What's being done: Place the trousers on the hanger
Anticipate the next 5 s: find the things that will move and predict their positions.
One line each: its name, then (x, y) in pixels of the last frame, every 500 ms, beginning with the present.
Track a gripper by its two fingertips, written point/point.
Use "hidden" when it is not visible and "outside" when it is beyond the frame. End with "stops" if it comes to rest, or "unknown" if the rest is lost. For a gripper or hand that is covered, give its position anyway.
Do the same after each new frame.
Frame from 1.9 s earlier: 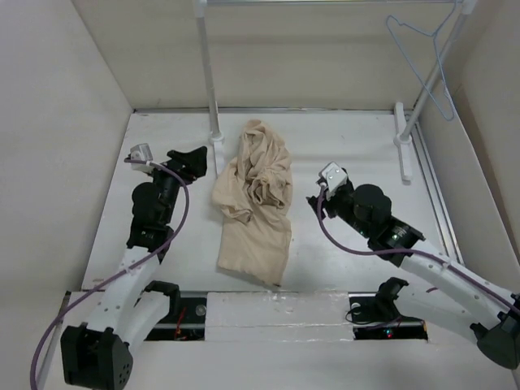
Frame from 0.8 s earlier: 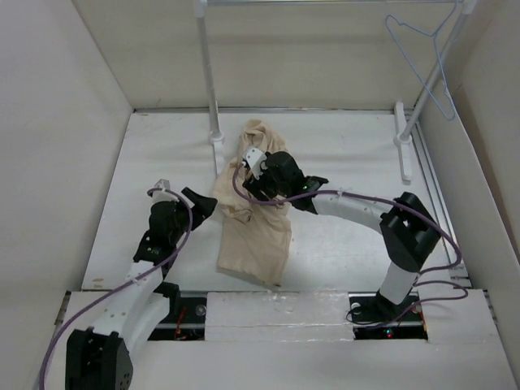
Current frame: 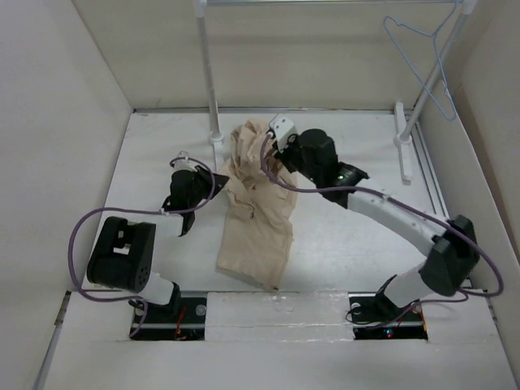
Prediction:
beige trousers: (258, 203) (256, 134) (266, 181) (265, 186) (274, 190) (276, 191) (276, 191) (276, 191) (276, 191) (279, 183) (280, 185)
robot's left gripper: (225, 177)/(227, 176) (122, 27)/(124, 25) (137, 76)/(139, 74) (96, 147)/(97, 144) (136, 166)/(150, 143) (180, 200)/(195, 191) (226, 145)/(247, 138) (270, 272)/(294, 276) (261, 289)/(283, 294) (249, 264)/(252, 264) (190, 210)/(192, 209)
robot's right gripper: (279, 147)/(279, 147) (339, 14)/(339, 14) (357, 108)/(357, 108) (347, 118)/(347, 118) (379, 135)/(385, 134) (377, 131)/(377, 131) (335, 176)/(342, 172) (355, 178)/(369, 173) (360, 177)/(375, 172) (363, 187)/(375, 183) (378, 199)/(395, 200)

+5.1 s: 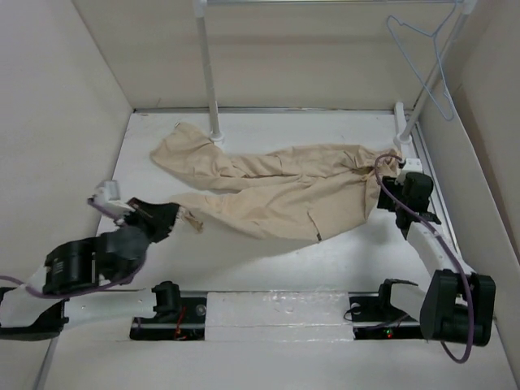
beige trousers: (279, 186) (272, 184) (265, 181) (261, 179) (256, 192) (287, 196) (287, 196) (287, 194) (288, 186) (288, 181) (289, 180)
robot's left gripper: (174, 204)/(176, 202) (126, 176)/(128, 175) (134, 180)/(136, 178) (126, 176)/(128, 174) (86, 165)/(88, 163) (185, 180)/(188, 179) (200, 178)/(203, 177) (175, 146)/(177, 144) (171, 117)/(173, 116) (153, 129)/(156, 127) (172, 139)/(175, 138)
robot's right gripper: (380, 196)/(397, 197) (364, 184)/(375, 186) (367, 184)/(385, 188) (380, 187)/(380, 187) (441, 174)/(441, 174) (430, 185)/(430, 185) (417, 175)/(417, 175) (419, 164)/(419, 164) (429, 158)/(429, 158) (438, 154)/(438, 154) (437, 161)/(437, 161)

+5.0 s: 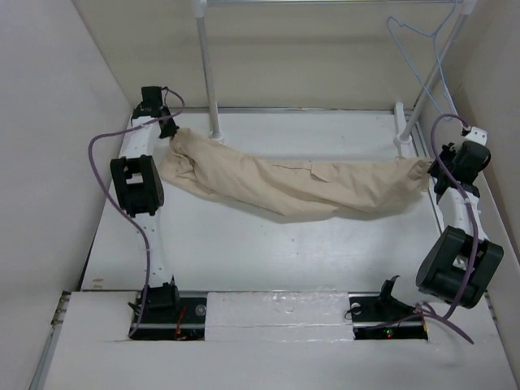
robot's left gripper: (171, 134)/(174, 133) (149, 134)/(152, 132) (142, 106)/(155, 100) (166, 165)/(175, 158) (163, 182)/(168, 175) (166, 181)/(171, 171) (168, 159)/(169, 158) (146, 139)/(163, 124) (156, 150)/(161, 143) (163, 159)/(169, 152) (159, 162)/(165, 155)
robot's right gripper: (436, 162)/(436, 162) (434, 150)/(434, 150) (425, 147)/(425, 147) (419, 144)/(419, 144) (412, 144)/(412, 144) (411, 143)/(411, 143) stops

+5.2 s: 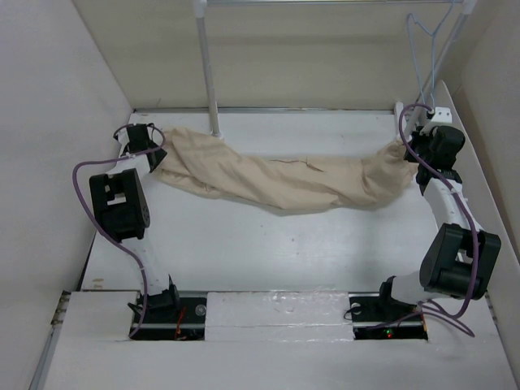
robot's left gripper: (155, 163)/(161, 156) (156, 165)/(161, 159) (157, 164)/(159, 162) (154, 159)/(160, 153) (157, 168)/(163, 163) (159, 166)/(162, 163) (158, 163)/(160, 161) (152, 158)/(154, 157) (150, 180)/(159, 173) (150, 183)/(160, 174) (153, 181)/(161, 173)
robot's right gripper: (407, 143)/(407, 143) (407, 143)/(407, 143) (407, 143)/(407, 143) (407, 143)/(407, 143) (407, 143)/(407, 143) (407, 143)/(407, 143) (407, 143)/(407, 143) (416, 145)/(416, 145) stops

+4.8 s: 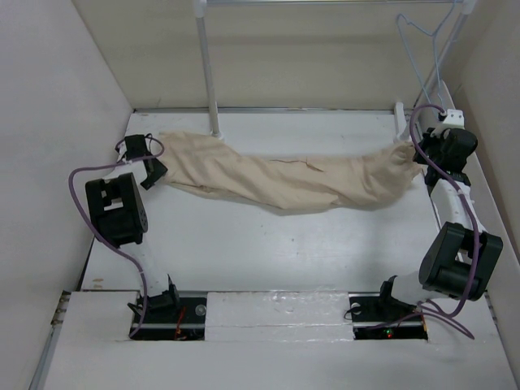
beige trousers: (286, 175) (286, 175) (268, 171) (266, 172) stops
robot's left gripper: (154, 183)/(163, 175) (156, 175)/(158, 174) (117, 170)/(119, 168) (112, 170)/(113, 168) (110, 182)/(121, 168) (137, 185)/(138, 183) (130, 199)/(133, 193) (124, 192)/(127, 184) (128, 186)/(129, 184) (122, 180)/(123, 178) (119, 179)/(120, 177)
robot's right gripper: (417, 145)/(417, 145) (416, 145)/(416, 145) (415, 147)/(415, 147) (402, 157)/(411, 159) (419, 139)/(428, 141) (385, 146)/(385, 146) (376, 161)/(381, 161) (378, 188)/(383, 188) (391, 194)/(398, 196) (388, 187)/(398, 194) (385, 175)/(385, 175)

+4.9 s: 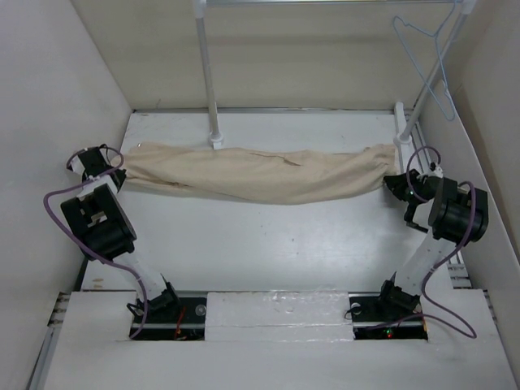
beige trousers: (263, 173) (265, 172) (266, 177) (267, 182) (267, 184) (267, 184) (267, 183) (268, 177) (276, 163) (286, 170) (298, 185)
robot's left gripper: (120, 180)/(121, 178) (116, 179)/(117, 177) (112, 182)/(113, 180) (104, 194)/(112, 177) (126, 208)/(135, 189) (127, 198)/(132, 185) (130, 191)/(132, 187) (129, 188)/(130, 185) (103, 146)/(103, 143) (112, 145)/(113, 143) (145, 158)/(146, 156)
robot's right gripper: (385, 176)/(388, 178) (399, 171)/(399, 171) (412, 179)/(412, 179) (407, 183)/(420, 194) (403, 186)/(418, 197) (397, 193)/(409, 205) (399, 190)/(402, 195) (399, 187)/(399, 187) (427, 142)/(427, 142) (435, 145)/(435, 145) (448, 165)/(448, 165)

